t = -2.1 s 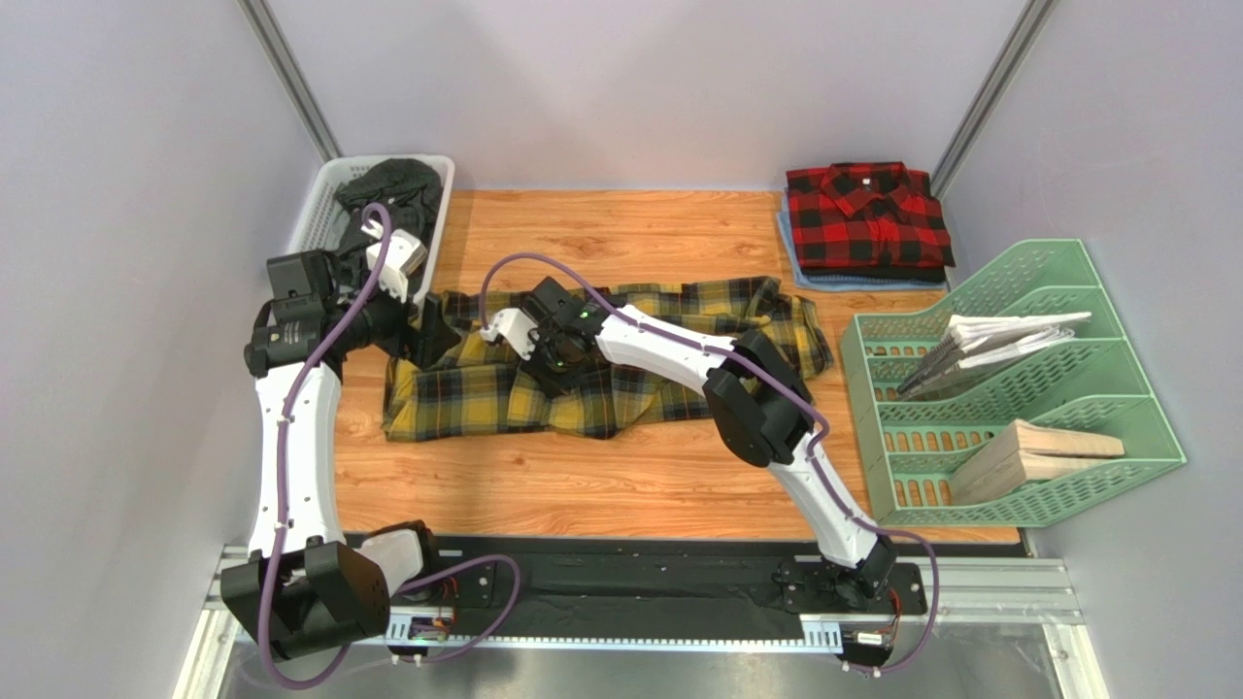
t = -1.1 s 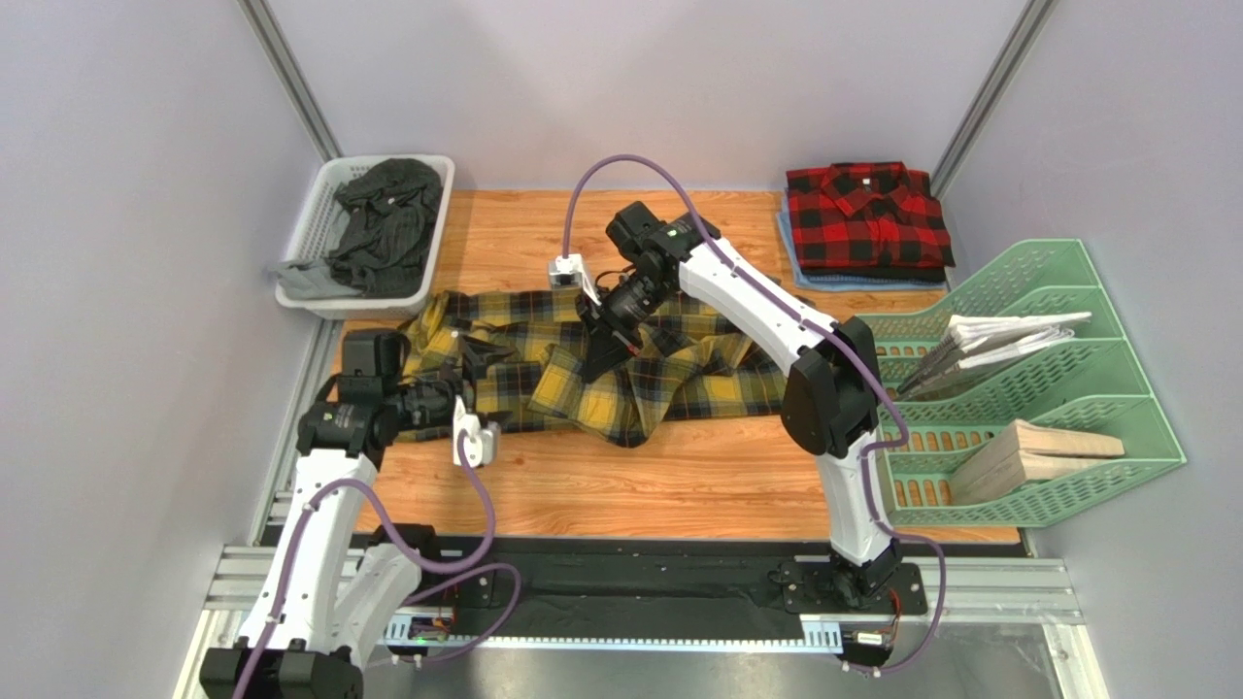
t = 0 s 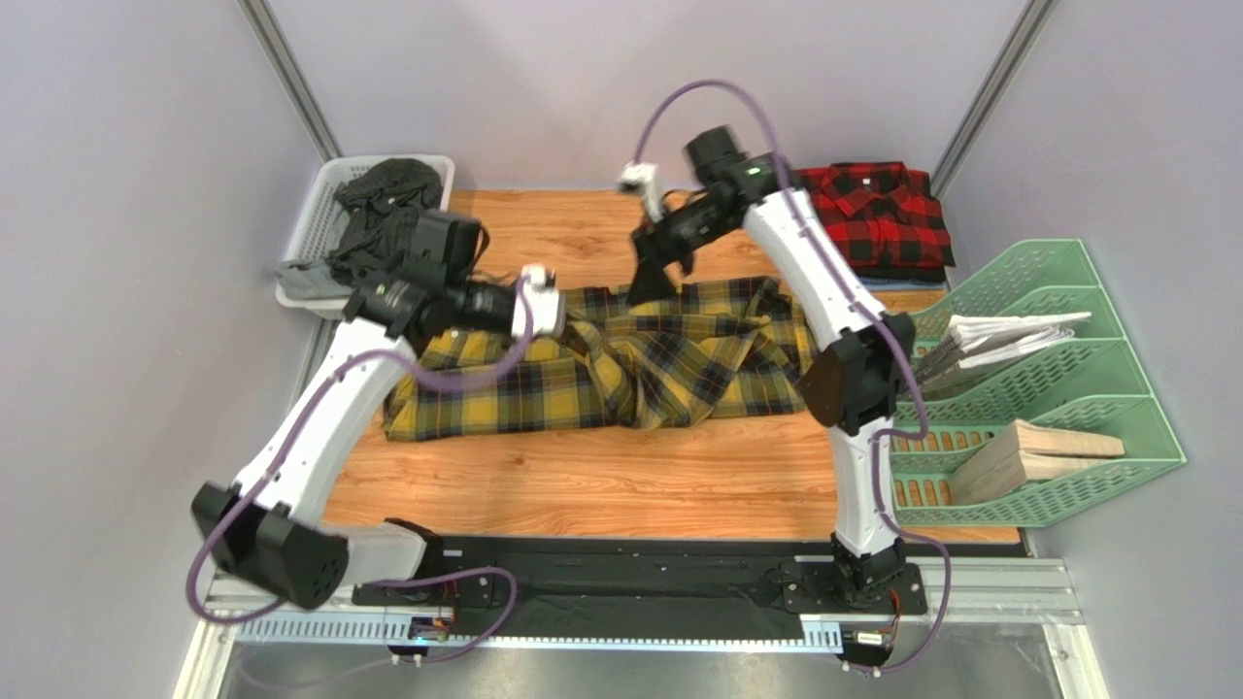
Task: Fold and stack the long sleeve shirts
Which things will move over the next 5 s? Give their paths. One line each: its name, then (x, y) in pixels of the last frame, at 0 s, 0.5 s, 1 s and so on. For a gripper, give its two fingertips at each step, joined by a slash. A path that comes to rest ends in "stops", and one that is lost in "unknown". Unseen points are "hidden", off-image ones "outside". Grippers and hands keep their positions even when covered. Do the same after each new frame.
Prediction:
robot's left gripper: (585, 331)/(585, 331) (565, 316)/(565, 316) (566, 283)/(566, 283) (568, 282)/(568, 282) (512, 241)/(533, 225) (478, 238)/(516, 246) (439, 268)/(473, 260) (456, 306)/(485, 284) (477, 331)/(494, 294) (487, 327)/(499, 291) (491, 313)/(491, 313)
robot's right gripper: (630, 304)/(640, 277) (701, 274)/(723, 250) (619, 359)/(634, 311) (599, 285)/(599, 285) (637, 170)/(637, 170) (632, 143)/(632, 143) (599, 194)/(599, 194) (542, 278)/(542, 278) (531, 289)/(531, 289) (524, 302)/(524, 302) (533, 351)/(542, 306)

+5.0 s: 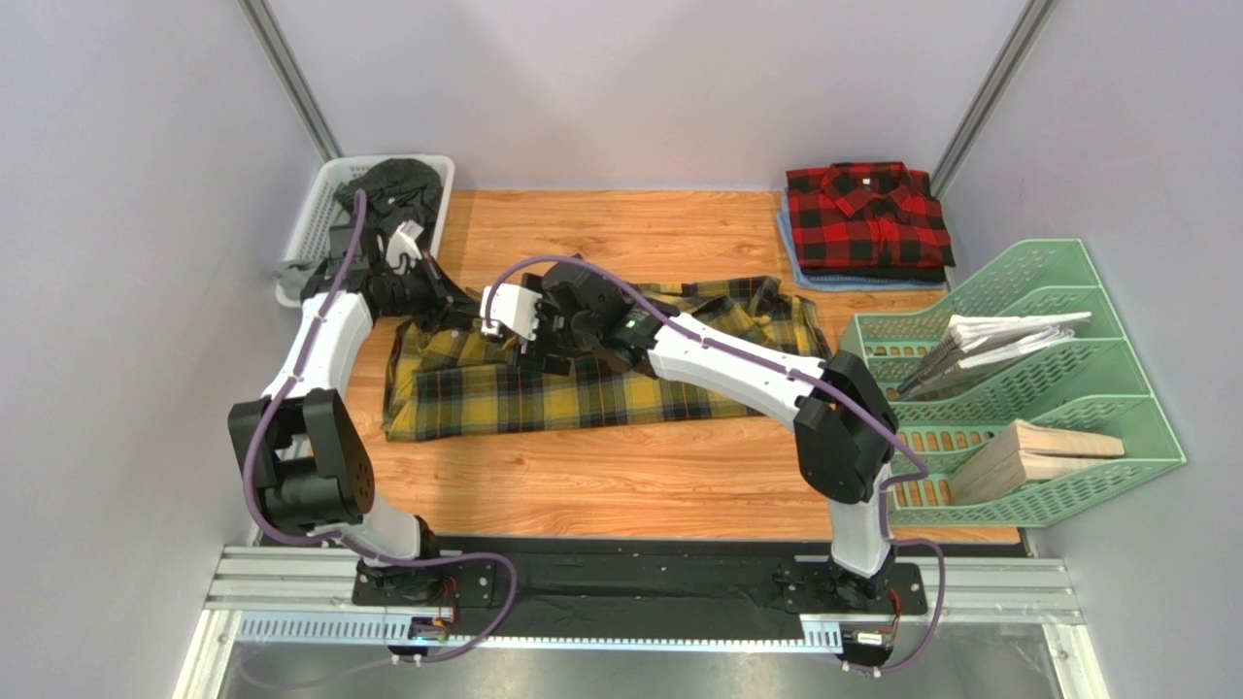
yellow plaid shirt: (598, 359) (598, 360) (598, 361) (598, 361) (598, 361) (598, 361) (588, 352) (571, 333) (579, 335) (612, 360) (614, 379)
robot's left gripper: (489, 313)/(489, 313) (477, 342)/(477, 342) (463, 346)/(463, 346) (448, 351)/(448, 351) (431, 360)/(442, 363) (452, 352)/(470, 365) (431, 398)/(444, 408) (431, 371)/(450, 394) (469, 379)/(475, 391) (570, 421)/(572, 430) (549, 357)/(556, 374)
robot's right gripper: (537, 354)/(546, 307) (669, 326)/(693, 286) (709, 331)/(726, 312) (733, 359)/(735, 356) (739, 364)/(742, 361) (721, 340)/(724, 337) (721, 358)/(725, 355) (692, 276)/(698, 269) (717, 265)/(727, 258) (746, 284)/(754, 280) (718, 293)/(723, 290)

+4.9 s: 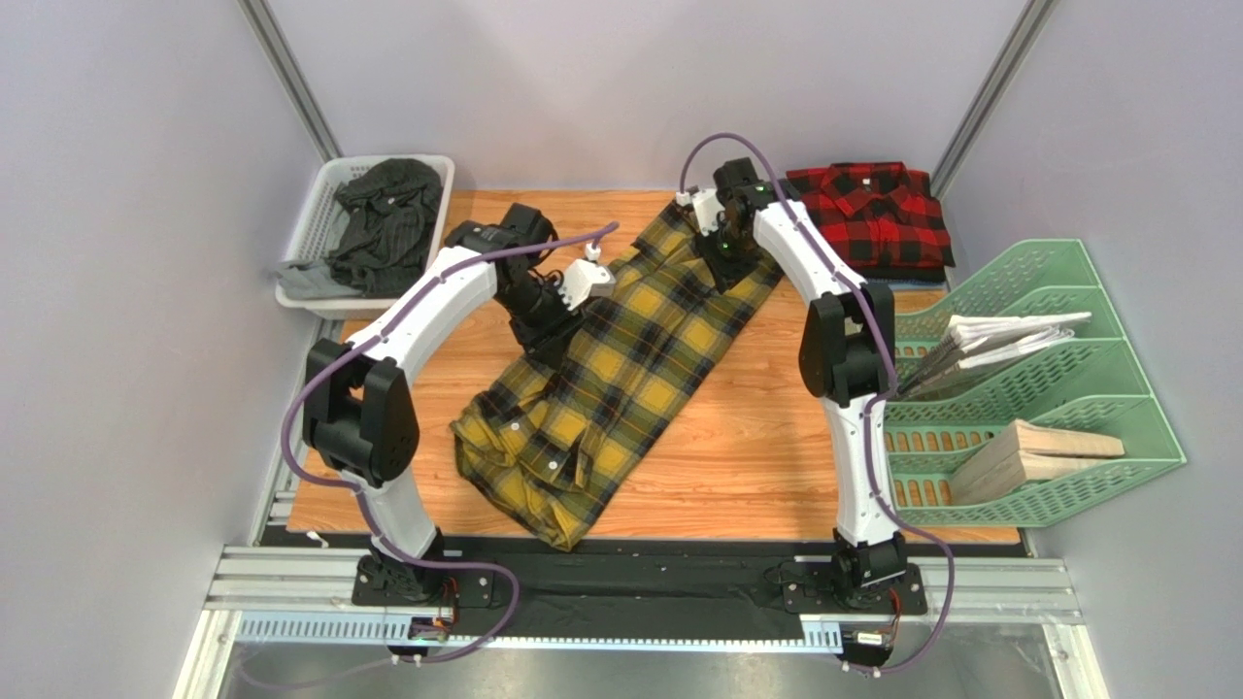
yellow plaid shirt: (614, 379) (614, 379) (637, 421) (637, 380) (637, 379) (637, 379) (639, 371) (639, 369) stops
robot's left gripper: (553, 353)/(562, 370) (540, 410)/(543, 420) (581, 491)/(585, 500) (554, 376)/(564, 384) (574, 365)/(584, 369) (578, 361)/(588, 361) (575, 342)/(587, 343) (537, 284)/(552, 341) (550, 469)/(531, 523) (569, 476)/(546, 523) (568, 484)/(568, 485)
robot's right gripper: (722, 292)/(728, 288) (723, 311)/(726, 309) (724, 312)/(724, 312) (696, 265)/(696, 265) (699, 265)/(711, 250) (685, 337)/(693, 331) (687, 313)/(700, 303) (695, 299)/(719, 241) (732, 510)/(719, 452) (715, 528)/(693, 480) (696, 497)/(691, 485)

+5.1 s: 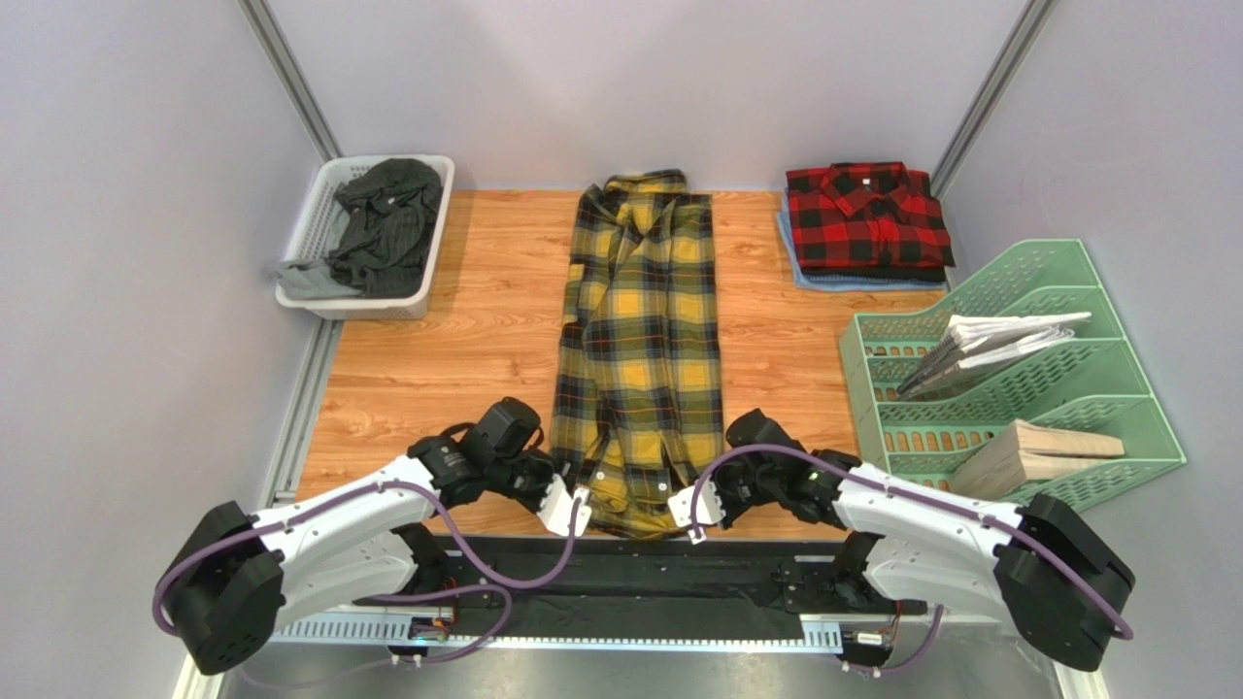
yellow plaid shirt: (639, 359) (639, 353) (641, 344) (645, 291) stops
robot's left gripper: (569, 482)/(569, 482) (566, 481)/(566, 481) (571, 457)/(571, 457) (593, 318)/(593, 318) (592, 310)/(592, 310) (556, 245)/(567, 267) (570, 292)/(590, 304) (572, 277)/(583, 280) (551, 288)/(565, 289) (580, 287)/(593, 289) (559, 301)/(580, 300)
robot's right gripper: (698, 493)/(695, 484) (700, 475)/(700, 475) (698, 449)/(698, 449) (690, 315)/(690, 315) (695, 315)/(695, 315) (714, 304)/(728, 275) (690, 304)/(706, 295) (701, 279)/(709, 275) (717, 268)/(738, 260) (680, 306)/(689, 304) (683, 332)/(702, 331)

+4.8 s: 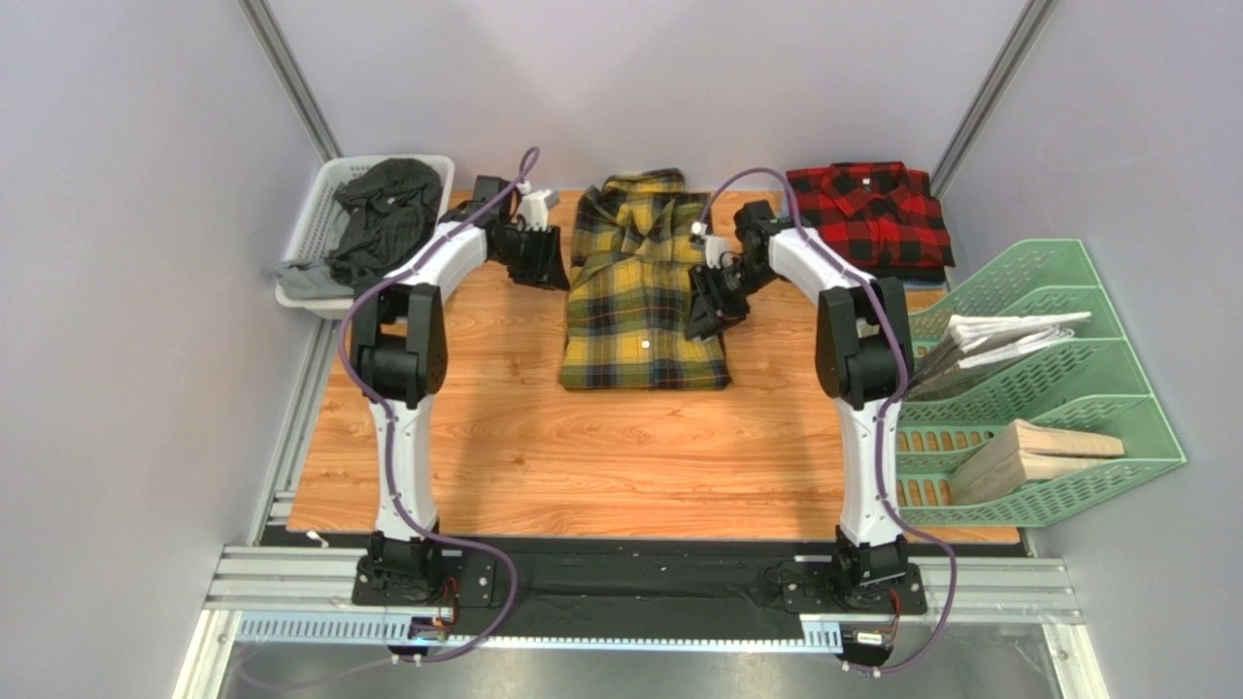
yellow plaid shirt: (645, 284) (645, 284) (645, 287) (645, 289) (646, 303) (648, 329) (647, 343) stops
robot's left gripper: (557, 286)/(571, 287) (631, 351)/(644, 343) (592, 388)/(606, 369) (629, 301)/(637, 296) (606, 329)/(611, 324) (604, 365)/(614, 357) (598, 346)/(606, 339) (590, 329)/(600, 324) (591, 402)/(602, 393) (613, 433)/(626, 429) (576, 432)/(591, 429)
robot's right gripper: (688, 338)/(700, 337) (647, 338)/(662, 345) (670, 368)/(684, 386) (654, 306)/(663, 314) (649, 322)/(655, 328) (649, 346)/(659, 356) (663, 337)/(670, 346) (660, 327)/(672, 338) (675, 395)/(685, 405) (654, 425)/(668, 433) (669, 434)/(686, 446)

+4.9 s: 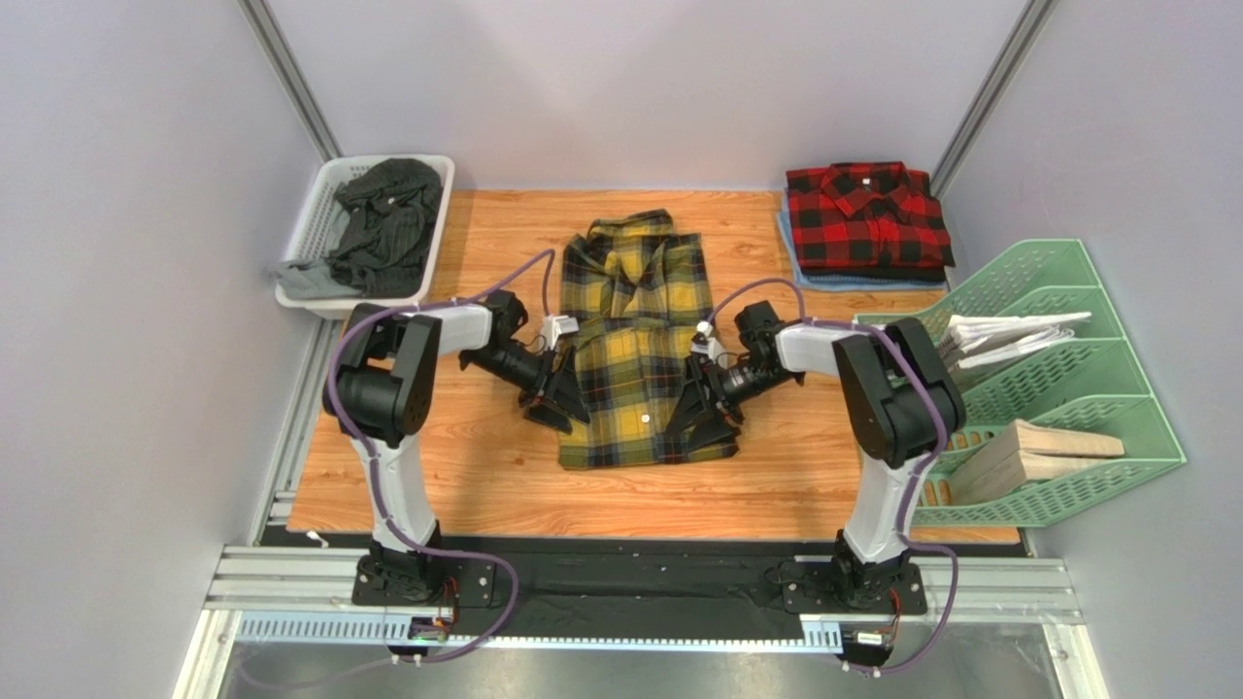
yellow plaid shirt: (643, 346) (639, 346) (641, 346) (641, 346) (642, 346) (644, 371) (645, 396) (645, 405) (646, 398) (647, 388) (647, 386)
robot's left gripper: (574, 431)/(591, 423) (586, 473)/(600, 465) (574, 393)/(588, 414) (626, 450)/(624, 485) (632, 447)/(631, 459) (628, 468)/(628, 468) (624, 436)/(624, 436) (625, 424)/(625, 424) (628, 394)/(628, 394) (632, 335)/(632, 344) (598, 290)/(604, 306)
robot's right gripper: (666, 433)/(684, 447) (675, 448)/(690, 463) (668, 392)/(674, 395) (633, 349)/(637, 350) (631, 355)/(636, 355) (637, 393)/(642, 394) (632, 461)/(637, 460) (630, 421)/(637, 419) (648, 342)/(656, 343) (648, 356)/(659, 358) (687, 292)/(703, 291)

